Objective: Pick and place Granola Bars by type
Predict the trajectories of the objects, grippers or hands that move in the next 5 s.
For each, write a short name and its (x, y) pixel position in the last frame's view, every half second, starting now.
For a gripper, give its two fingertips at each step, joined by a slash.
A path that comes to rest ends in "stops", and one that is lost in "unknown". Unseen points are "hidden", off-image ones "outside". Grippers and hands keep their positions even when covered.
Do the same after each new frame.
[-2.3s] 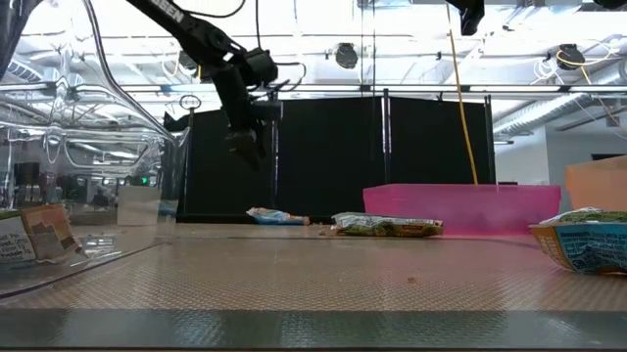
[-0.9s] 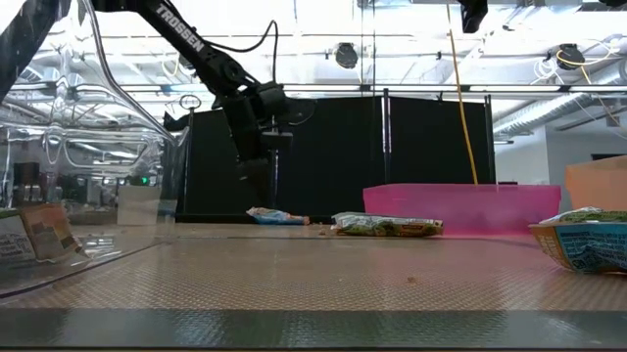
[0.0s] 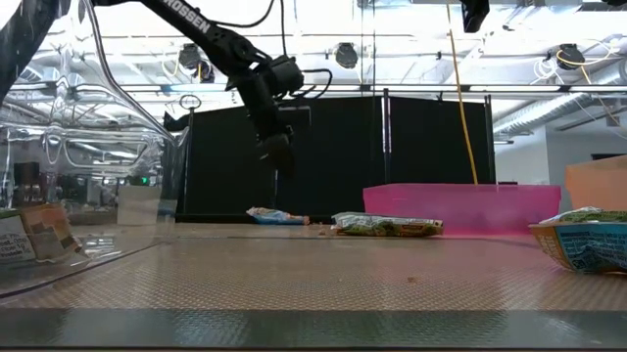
orange and white granola bar: (31, 236) (34, 235) (29, 234) (23, 234) (16, 233) (10, 232) hidden hidden hidden hidden hidden
robot's left gripper: (292, 163)/(292, 174) (294, 176)/(293, 190) (304, 173)/(302, 188) (300, 177)/(296, 190) (299, 175)/(300, 189) (294, 189)/(294, 203) (286, 199)/(286, 215) (282, 204)/(285, 216) (272, 208)/(279, 218) (271, 214)/(275, 217) (269, 212)/(269, 213)

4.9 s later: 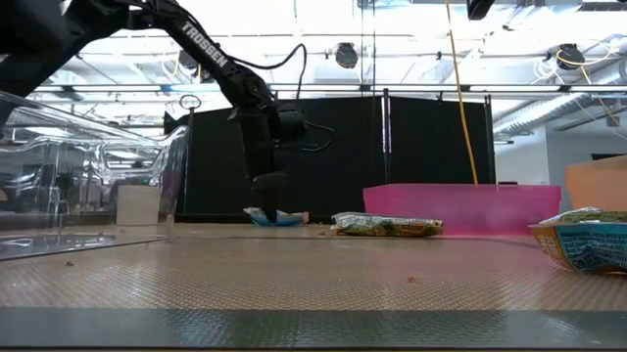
blue granola bar: (276, 218) (283, 180) (267, 100) (223, 61) (173, 36) (132, 36) (79, 112) (53, 185) (78, 210) (96, 221) (98, 221)
robot's left gripper: (269, 215)/(269, 216) (279, 178)/(279, 178) (266, 95)/(266, 96) (215, 68)/(215, 68) (162, 41)/(161, 40) (120, 37)/(119, 36) (62, 121)/(60, 121) (43, 194)/(41, 194) (88, 205)/(85, 206) (92, 206)/(81, 207) (116, 180)/(87, 177)

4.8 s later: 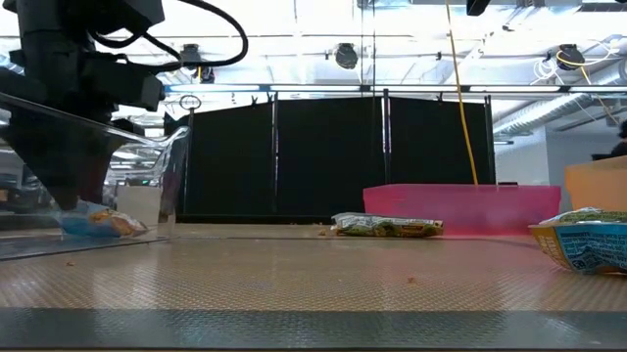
robot's left gripper: (97, 205)/(77, 206) (162, 112)/(130, 84) (226, 6)/outside (199, 18)/outside (199, 18)/outside (199, 18)/outside (199, 19)/outside (199, 19)/outside (199, 19)/outside (205, 25)/outside (203, 25)/outside
robot's right gripper: outside outside outside outside outside outside (364, 38)/(378, 54) (405, 166)/(411, 163) (392, 187)/(397, 183) (401, 210)/(405, 205) (396, 238)/(401, 231)

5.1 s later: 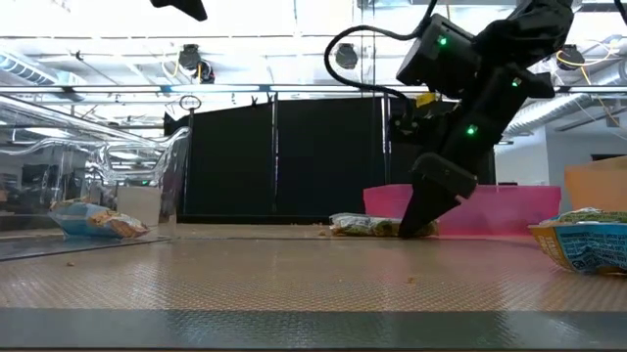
green granola bar: (384, 226) (383, 224) (387, 197) (398, 132) (403, 43) hidden hidden hidden hidden hidden hidden
robot's left gripper: (201, 24)/outside (202, 24)/outside (204, 26)/outside (211, 24)/outside outside outside outside outside outside outside outside
robot's right gripper: (395, 238)/(400, 230) (396, 235)/(398, 233) (402, 233)/(403, 232) (423, 159)/(423, 159) (388, 32)/(389, 32) outside outside outside outside outside outside

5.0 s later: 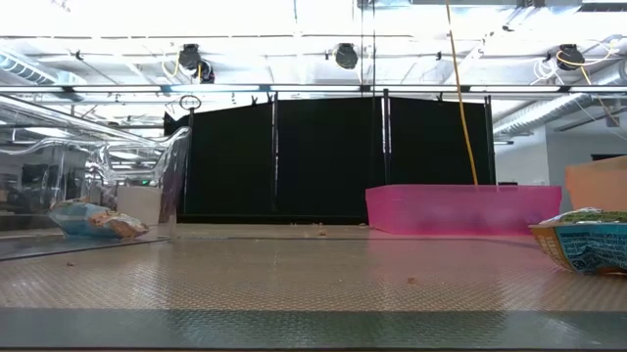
green granola bar: hidden hidden (64, 14) (47, 71) (50, 147) (76, 180) (89, 207) (91, 214) stops
robot's left gripper: outside outside (129, 2)/outside (63, 90)/(59, 87) (60, 163)/(56, 161) (89, 196)/(87, 195) (96, 203)/(90, 202) (93, 179)/(66, 166) (135, 106)/(101, 54) (203, 73)/(189, 34) (225, 76)/(224, 45)

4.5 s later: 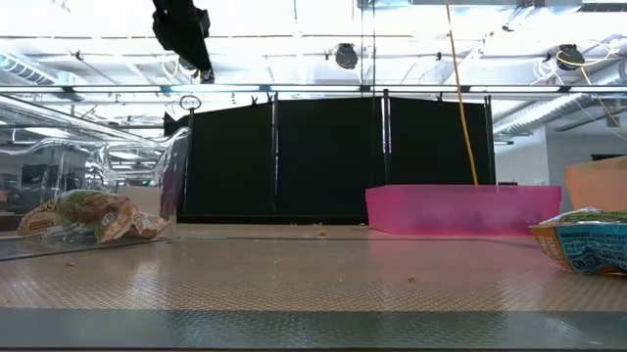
robot's left gripper: (203, 73)/(189, 34) (225, 76)/(224, 45) (236, 35)/outside (222, 6)/outside outside (201, 3)/outside (186, 15)/outside (185, 15)/outside outside outside outside
robot's right gripper: outside outside (416, 42)/(442, 66) (446, 82)/(474, 100) (472, 112)/(506, 131) (514, 151)/(556, 170) (497, 144)/(529, 167) (429, 82)/(451, 136) (421, 104)/(453, 154) (424, 106)/(478, 168) (454, 125)/(508, 166)

